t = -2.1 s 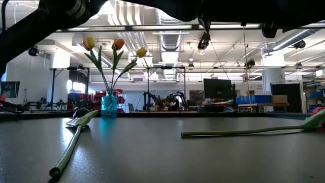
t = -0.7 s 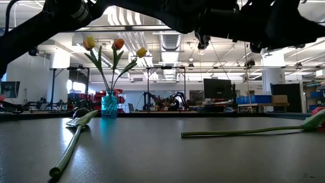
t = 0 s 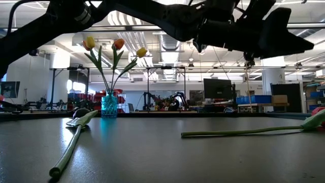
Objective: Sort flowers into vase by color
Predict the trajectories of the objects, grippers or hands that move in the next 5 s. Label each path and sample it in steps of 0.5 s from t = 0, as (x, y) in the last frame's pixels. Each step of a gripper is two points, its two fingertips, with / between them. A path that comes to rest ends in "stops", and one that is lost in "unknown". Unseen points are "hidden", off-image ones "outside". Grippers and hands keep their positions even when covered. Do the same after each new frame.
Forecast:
left gripper: (314, 47)/(311, 45) (312, 52)/(306, 50) (313, 50)/(306, 47) (310, 50)/(305, 47) (298, 52)/(295, 50) (273, 60)/(270, 58) (222, 50)/(220, 48) (181, 48)/(179, 47) (171, 49)/(169, 48) (170, 49)/(168, 48) (169, 53)/(168, 51)

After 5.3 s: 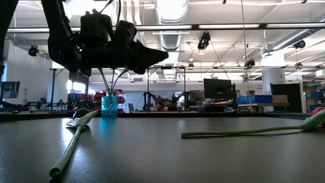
dark purple tulip: (75, 135) (75, 135) (75, 135) (75, 135) (75, 135) (76, 135) (104, 127) (139, 65) (164, 13) (191, 8) (197, 7)
left gripper: (169, 55)/(167, 54) (141, 64)/(142, 62) (97, 74)/(110, 60) (83, 103)/(97, 91) (67, 122)/(87, 112) (69, 130)/(87, 121) (101, 123)/(108, 121) (140, 59)/(142, 57) (168, 1)/(167, 0) outside outside

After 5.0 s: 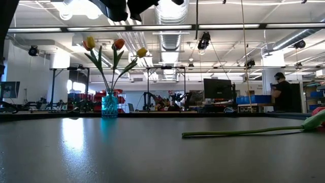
dark purple tulip: (197, 7) (205, 8) (255, 8) (322, 7) hidden hidden hidden hidden hidden hidden hidden

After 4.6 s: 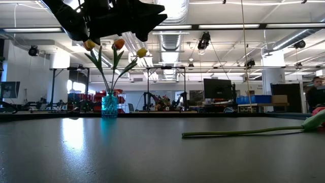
left gripper: (168, 16)/(165, 8) (168, 16)/(165, 8) (168, 16)/(165, 8) (168, 20)/(165, 11) (164, 26)/(161, 20) (162, 28)/(159, 23) (162, 28)/(159, 22) (162, 28)/(159, 22) (162, 28)/(159, 22) (162, 29)/(160, 24) (162, 31)/(160, 26)

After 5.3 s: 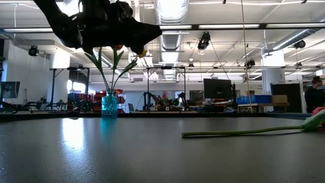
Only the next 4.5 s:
left gripper: (162, 33)/(160, 27) (168, 35)/(165, 30) (168, 35)/(166, 30) (168, 35)/(165, 30) (169, 38)/(166, 33) (169, 40)/(167, 34) (211, 62)/(211, 56) (254, 84)/(255, 77) (278, 114)/(291, 105) (280, 127)/(289, 122)

